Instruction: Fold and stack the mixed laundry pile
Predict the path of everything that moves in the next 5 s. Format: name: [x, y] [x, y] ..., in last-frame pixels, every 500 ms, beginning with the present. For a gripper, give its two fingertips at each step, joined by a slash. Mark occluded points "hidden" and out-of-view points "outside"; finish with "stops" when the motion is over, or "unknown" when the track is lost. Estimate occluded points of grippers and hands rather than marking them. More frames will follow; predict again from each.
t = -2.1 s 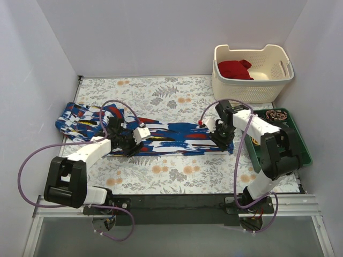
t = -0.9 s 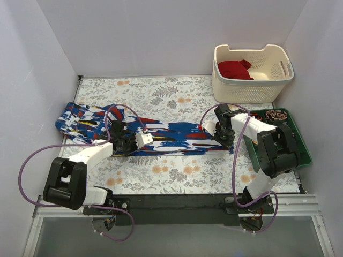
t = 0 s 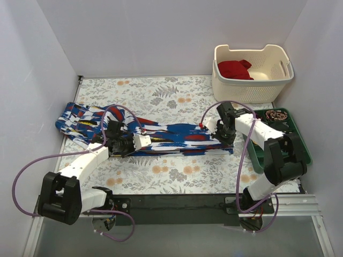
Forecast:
blue patterned trousers: [140, 133] [140, 135] [140, 136] [140, 136] [148, 132] [157, 129] [153, 129] [145, 129] [147, 128] [160, 126] [159, 127]
robot's left gripper: [135, 150]/[135, 150] [133, 156]/[134, 156] [132, 150]/[135, 161] [132, 138]/[138, 149] [132, 132]/[140, 142] [134, 134]/[141, 142] [135, 132]/[142, 139] [121, 127]/[130, 133] [119, 140]/[127, 145] [139, 144]/[144, 150] [102, 128]/[109, 133]
robot's right gripper: [225, 145]/[225, 145] [224, 151]/[228, 144] [225, 148]/[232, 146] [225, 150]/[233, 149] [233, 141]/[233, 141] [256, 124]/[256, 124] [235, 120]/[235, 120] [201, 131]/[201, 131] [202, 135]/[202, 135] [212, 132]/[220, 124] [192, 134]/[196, 127]

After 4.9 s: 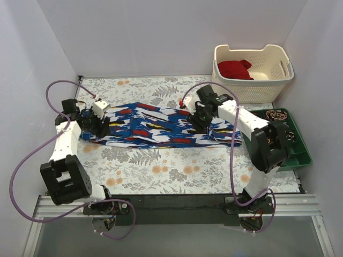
robot's left gripper: [105, 126]/[111, 131] [100, 133]/[105, 141] [93, 134]/[98, 143] [91, 134]/[92, 135] [88, 137]/[88, 137] [86, 133]/[88, 139] [114, 142]/[116, 150] [122, 137]/[124, 145] [125, 141]/[125, 141] [125, 140]/[125, 140] [125, 133]/[125, 133]
robot's right gripper: [196, 131]/[200, 124] [183, 142]/[185, 135] [183, 143]/[185, 136] [184, 143]/[185, 138] [185, 144]/[186, 139] [185, 144]/[186, 141] [182, 146]/[183, 144] [181, 148]/[182, 144] [182, 145]/[182, 145] [182, 145]/[182, 145] [183, 145]/[183, 142]

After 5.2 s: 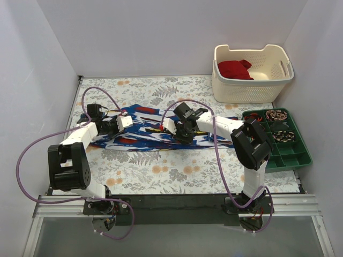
blue patterned trousers: [159, 129] [159, 129] [159, 129] [159, 130] [158, 130] [157, 131] [155, 133] [152, 148] stops
robot's left gripper: [125, 132]/[125, 132] [124, 131]/[124, 131] [124, 131]/[124, 131] [124, 131]/[124, 131] [122, 141]/[122, 141] [116, 134]/[117, 138] [115, 136]/[116, 137] [115, 124]/[119, 128] [132, 119]/[135, 121] [135, 124]/[135, 124] [137, 148]/[137, 148]
robot's right gripper: [183, 145]/[183, 142] [180, 142]/[180, 138] [180, 144]/[181, 140] [182, 142]/[182, 142] [183, 142]/[183, 142] [177, 139]/[178, 133] [170, 136]/[171, 134] [172, 149]/[173, 145] [167, 121]/[170, 118] [167, 120]/[169, 117] [162, 123]/[165, 121]

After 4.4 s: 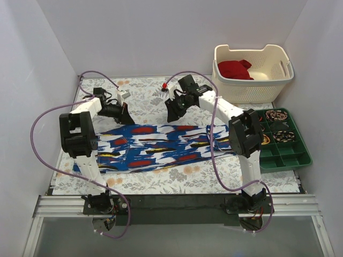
blue patterned trousers: [152, 148] [152, 150] [152, 151] [152, 153] [152, 153] [152, 150] [152, 147] [152, 145] [152, 141] [152, 138] [152, 136]
robot's left gripper: [135, 123]/[135, 123] [136, 141]/[136, 141] [135, 153]/[136, 153] [134, 124]/[137, 129] [135, 132]/[137, 136] [132, 129]/[132, 129] [125, 118]/[125, 118] [114, 107]/[118, 110] [126, 132]/[129, 134] [126, 118]/[130, 120] [120, 114]/[127, 117]
robot's right gripper: [167, 121]/[170, 118] [163, 119]/[166, 117] [163, 144]/[165, 142] [165, 147]/[166, 145] [164, 147]/[166, 145] [173, 144]/[175, 140] [178, 148]/[180, 145] [176, 150]/[179, 147] [170, 131]/[174, 128] [173, 129]/[178, 125] [178, 132]/[181, 128]

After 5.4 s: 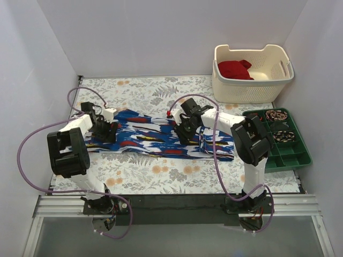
blue patterned trousers: [153, 137] [152, 137] [152, 137] [152, 137] [152, 137] [151, 138] [156, 135] [159, 132] [151, 132] [147, 133] [144, 133]
robot's left gripper: [107, 139]/[114, 142] [96, 132]/[104, 135] [110, 127]/[122, 130] [108, 128]/[121, 130] [105, 128]/[119, 130] [121, 138]/[128, 143] [160, 139]/[163, 142] [113, 120]/[120, 121] [104, 145]/[106, 144] stops
robot's right gripper: [182, 144]/[185, 140] [185, 146]/[189, 141] [205, 137]/[212, 134] [196, 140]/[206, 137] [201, 141]/[205, 139] [215, 129]/[215, 129] [230, 102]/[230, 102] [183, 106]/[183, 106] [140, 112]/[140, 112] [115, 126]/[115, 126] [103, 121]/[104, 121]

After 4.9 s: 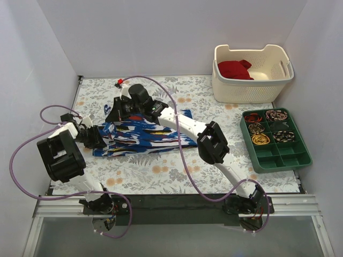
blue patterned trousers: [145, 133] [144, 133] [143, 133] [143, 133] [144, 135] [146, 143] [147, 145] [147, 145] [147, 145] [147, 145] [148, 141]
robot's left gripper: [105, 146]/[107, 146] [97, 141]/[99, 140] [93, 143]/[96, 141] [82, 127]/[88, 125] [110, 143]/[117, 143] [113, 148]/[119, 151] [129, 118]/[136, 123] [121, 136]/[128, 141] [115, 139]/[123, 142] [114, 139]/[120, 141] [116, 135]/[119, 136]
robot's right gripper: [106, 120]/[106, 120] [99, 124]/[99, 124] [96, 125]/[99, 124] [116, 119]/[124, 112] [175, 137]/[180, 134] [184, 155]/[188, 152] [163, 107]/[169, 103] [150, 114]/[156, 111] [150, 120]/[152, 119] [152, 121]/[152, 121] [154, 108]/[160, 106]

